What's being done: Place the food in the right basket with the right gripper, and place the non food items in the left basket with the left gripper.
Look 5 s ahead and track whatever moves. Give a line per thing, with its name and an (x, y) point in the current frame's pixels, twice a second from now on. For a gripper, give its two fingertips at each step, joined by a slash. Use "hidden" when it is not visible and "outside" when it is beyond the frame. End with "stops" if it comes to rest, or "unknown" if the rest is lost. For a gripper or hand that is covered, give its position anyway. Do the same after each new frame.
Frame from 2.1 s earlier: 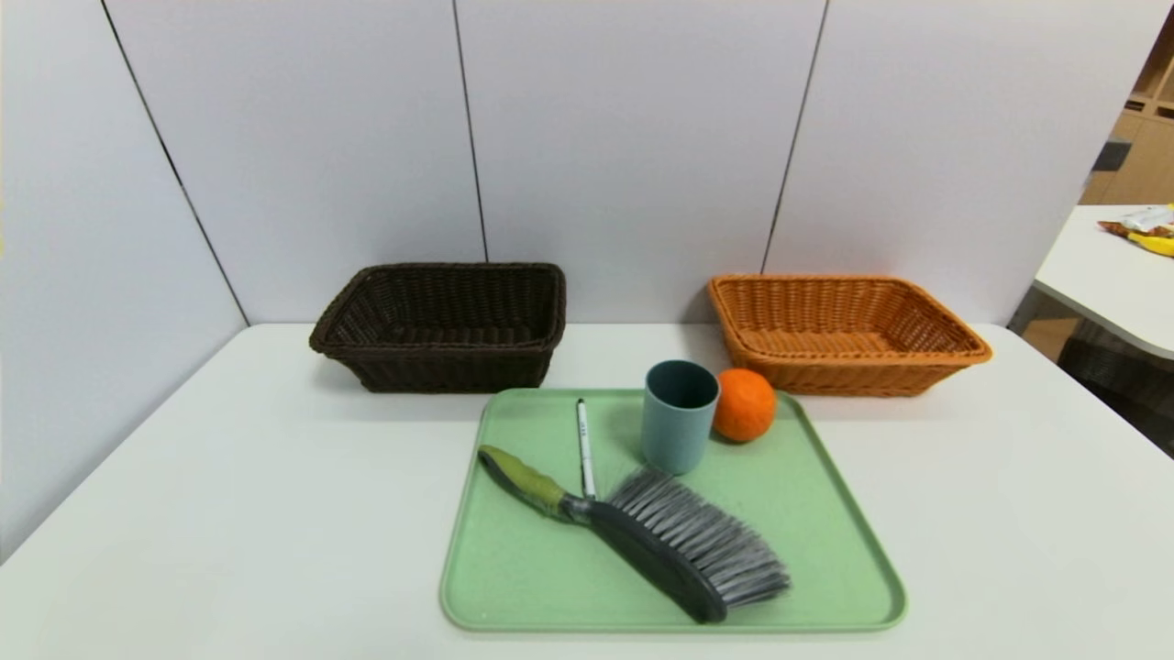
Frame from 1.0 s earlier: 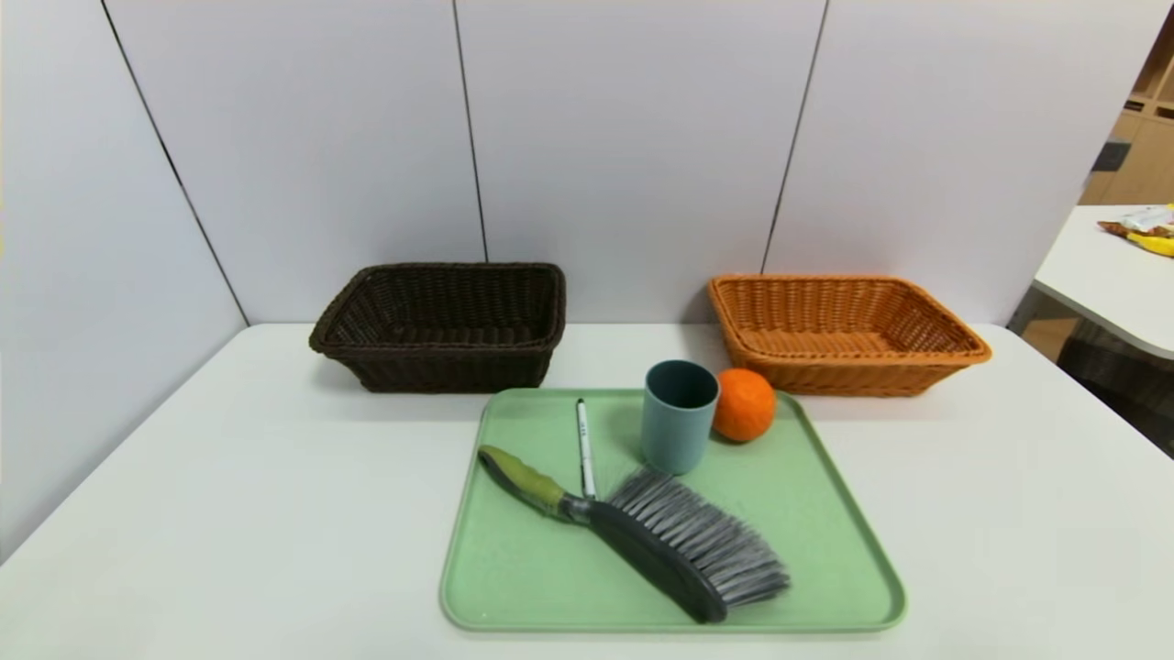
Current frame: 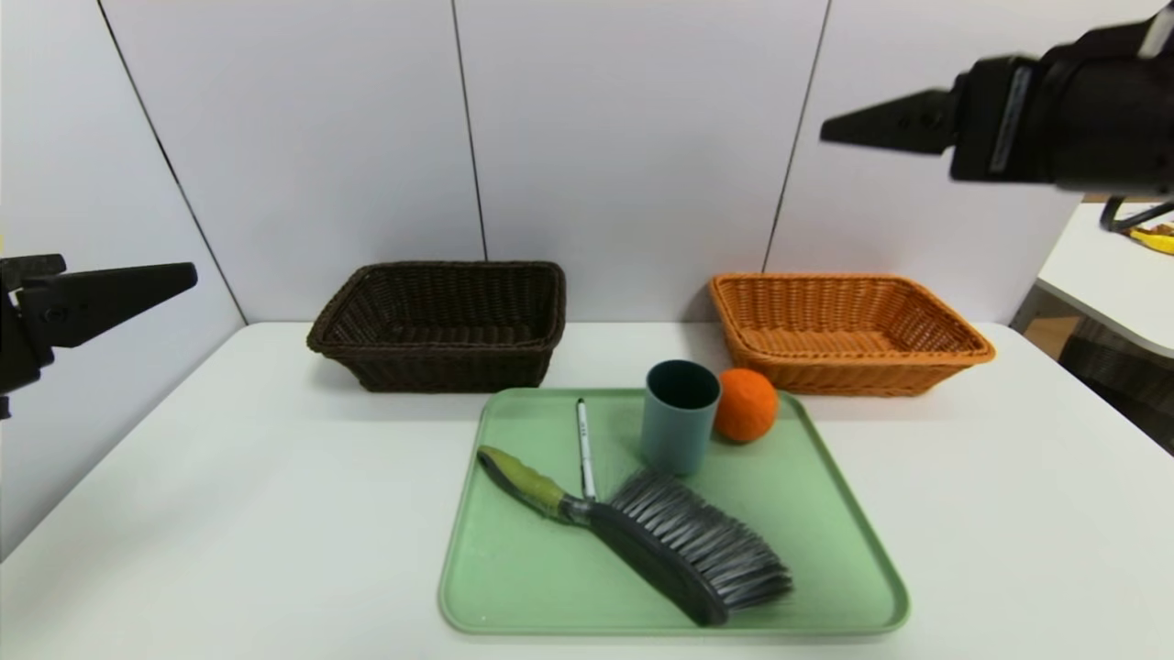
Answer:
robot's left gripper: (65, 269)/(189, 272) (131, 317)/(251, 324) (154, 359)/(270, 373) (154, 361)/(270, 376) (154, 361)/(271, 376) (155, 361)/(271, 377) (157, 372)/(272, 389) (152, 375)/(267, 394) stops
robot's right gripper: (832, 134)/(935, 138) (755, 365)/(864, 354) (748, 450)/(868, 460) (682, 479)/(796, 470) (655, 488)/(756, 448) (672, 520)/(770, 474) (655, 505)/(752, 464) (640, 501)/(735, 462) (634, 486)/(727, 451) (614, 466)/(706, 435) (611, 451)/(701, 423)

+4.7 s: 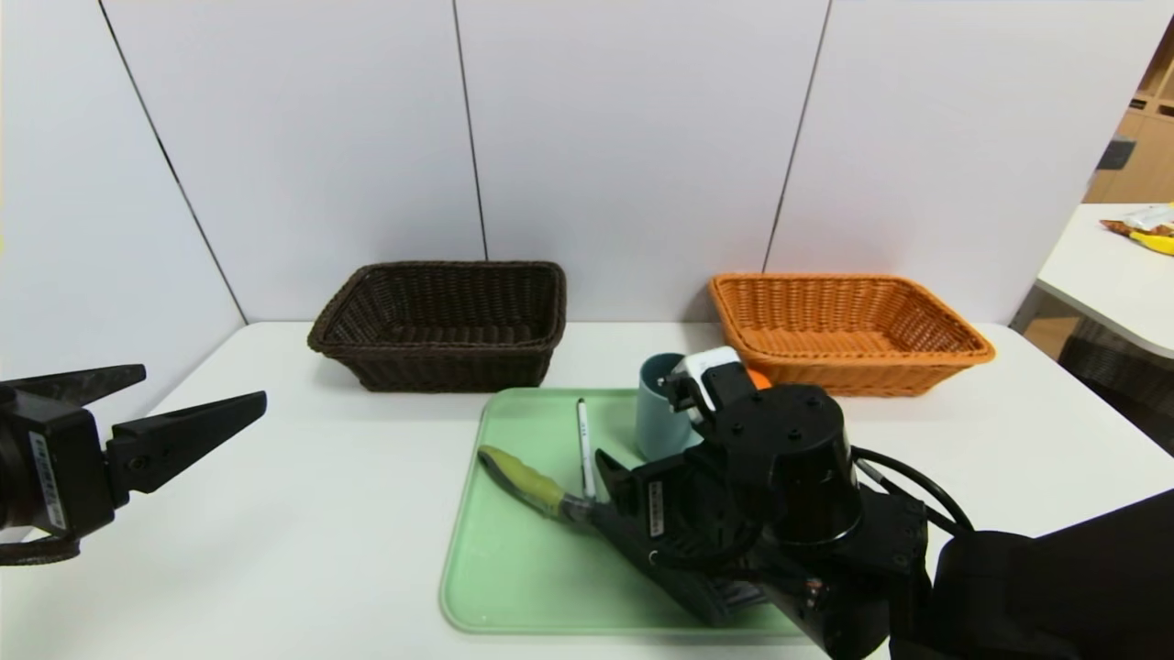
light blue cup: (671, 409) (670, 405) (670, 405) (666, 403) (663, 401) (660, 400) (660, 400) (660, 400) (659, 397) (657, 392) (654, 386)
robot's left gripper: (145, 376)/(259, 397) (143, 371)/(257, 391) (144, 366)/(258, 386) (145, 362)/(259, 382) (145, 361)/(259, 381) (142, 354)/(256, 374) (141, 353)/(256, 372) (143, 353)/(257, 373) (146, 354)/(260, 373) (156, 357)/(267, 378) (165, 358)/(276, 379)
robot's right gripper: (610, 457)/(700, 428) (615, 452)/(704, 424) (625, 435)/(713, 411) (621, 427)/(708, 404) (621, 421)/(706, 399) (622, 415)/(707, 396) (618, 413)/(702, 394) (619, 408)/(701, 390) (619, 403)/(701, 387) (615, 397)/(695, 383) (630, 389)/(682, 380)

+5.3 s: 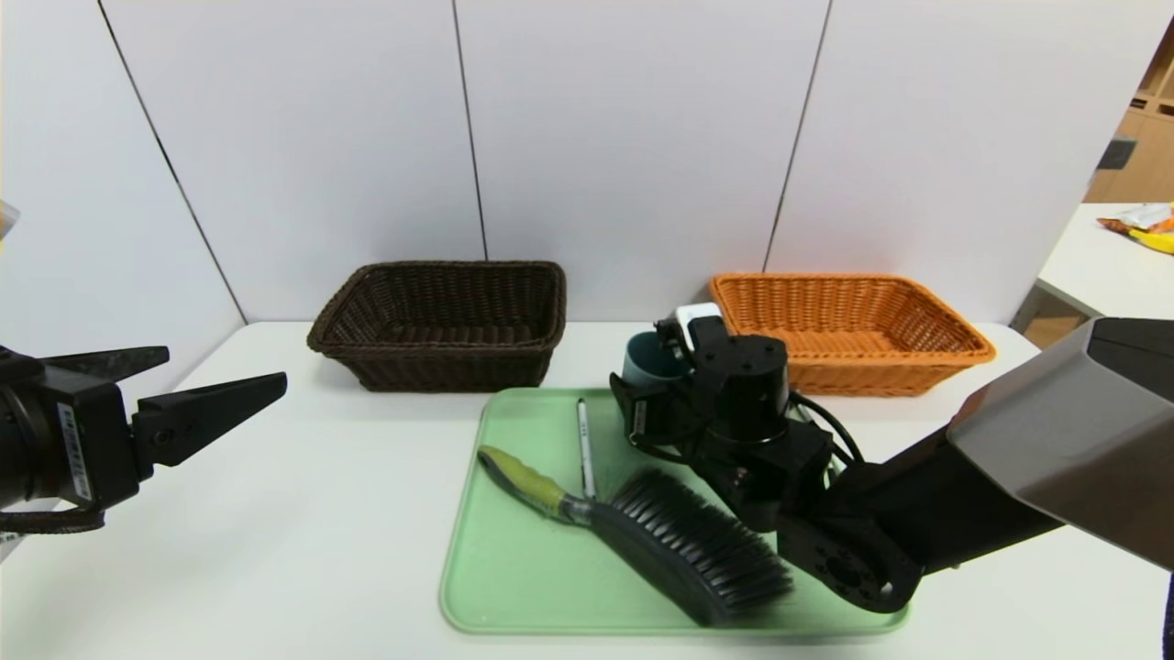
light blue cup: (653, 383) (708, 291) (770, 210) (872, 205) (863, 246) (842, 275) (835, 267) (830, 256) (726, 163) (627, 134) (576, 181)
robot's left gripper: (168, 358)/(279, 379) (175, 373)/(284, 395) (191, 386)/(298, 412) (217, 387)/(321, 416) (306, 323)/(402, 344) (342, 328)/(435, 349) (347, 324)/(439, 345) (350, 322)/(442, 342) (350, 331)/(442, 352) (343, 332)/(437, 353) (348, 329)/(448, 353)
robot's right gripper: (624, 381)/(675, 371) (626, 334)/(682, 323) (735, 196)/(795, 197) (840, 195)/(897, 199) (830, 245)/(883, 249) (816, 267)/(866, 270) (814, 269)/(863, 271) (806, 254)/(856, 257) (688, 151)/(744, 153) (591, 116)/(649, 123) (529, 150)/(587, 157)

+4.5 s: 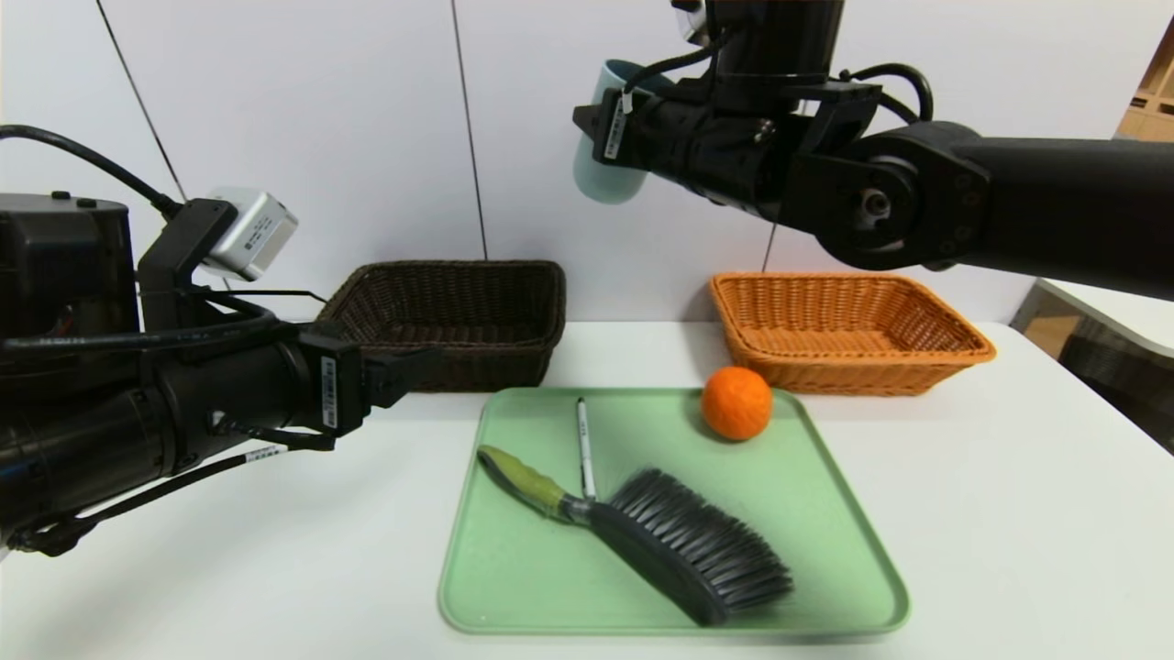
light blue cup: (620, 132) (573, 184) (526, 236) (524, 270) (499, 304) (458, 321) stops
robot's left gripper: (342, 332)/(437, 353) (349, 329)/(448, 353) (358, 331)/(457, 356) (362, 334)/(461, 360) (362, 335)/(461, 361) (357, 338)/(456, 364) (339, 329)/(441, 362) (355, 285)/(462, 319) (379, 287)/(487, 317) (397, 292)/(504, 319) (409, 291)/(514, 316)
robot's right gripper: (586, 116)/(645, 125) (526, 153)/(583, 160) (503, 220)/(555, 221) (500, 264)/(549, 262) (494, 275)/(548, 271) (487, 264)/(555, 260) (534, 140)/(621, 139) (670, 97)/(774, 95) (795, 274)/(912, 288) (761, 339)/(866, 363) (729, 360)/(826, 385)

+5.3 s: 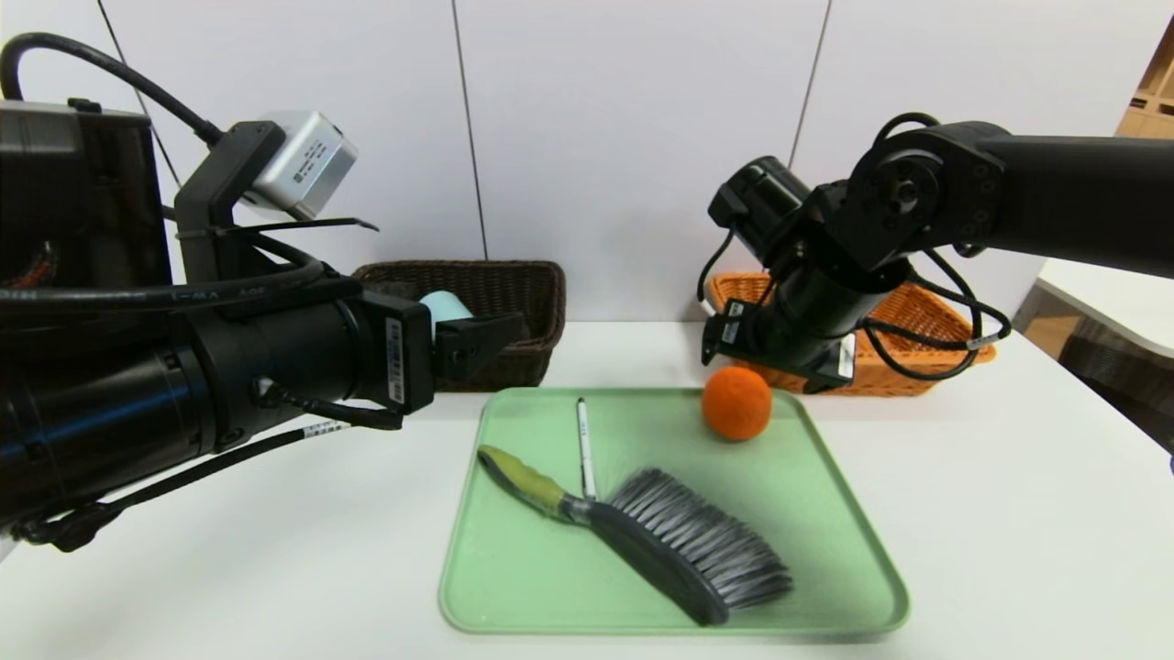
orange fruit: (736, 403) (736, 403) (736, 403) (736, 403) (736, 403) (736, 403) (736, 402) (703, 369) (733, 275) (793, 269) (857, 277)
robot's left gripper: (411, 294)/(516, 319) (412, 294)/(517, 319) (408, 291)/(513, 315) (402, 286)/(508, 309) (394, 282)/(500, 303) (394, 283)/(499, 303) (399, 288)/(504, 308) (393, 294)/(497, 312) (387, 310)/(489, 332) (386, 303)/(489, 324) (398, 306)/(500, 327)
robot's right gripper: (715, 362)/(808, 386) (705, 373)/(796, 395) (697, 383)/(785, 404) (696, 389)/(784, 409) (697, 395)/(784, 415) (699, 397)/(778, 415) (712, 397)/(768, 410) (676, 373)/(736, 383) (689, 265)/(750, 281) (808, 231)/(868, 247) (829, 268)/(884, 284)

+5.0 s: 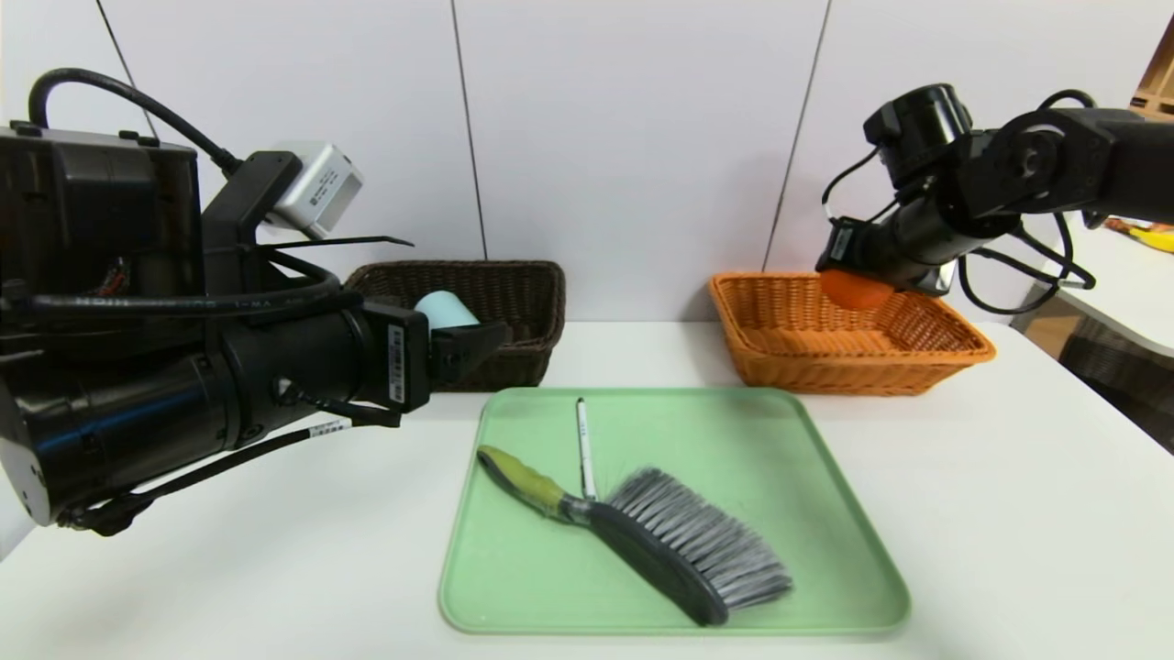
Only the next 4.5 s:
orange fruit: (857, 277) (829, 305) (814, 317) stops
robot's left gripper: (398, 306)/(500, 327) (401, 309)/(502, 330) (401, 308)/(502, 329) (402, 302)/(503, 323) (399, 297)/(501, 317) (421, 315)/(514, 352) (456, 416)/(514, 543) (516, 415)/(568, 531) (539, 375)/(581, 473) (531, 382)/(572, 472)
robot's right gripper: (829, 268)/(884, 284) (808, 296)/(858, 310) (797, 309)/(844, 322) (792, 306)/(854, 321) (796, 295)/(870, 307) (813, 213)/(904, 220) (932, 91)/(1055, 109) (1108, 4)/outside outside (1142, 1)/outside

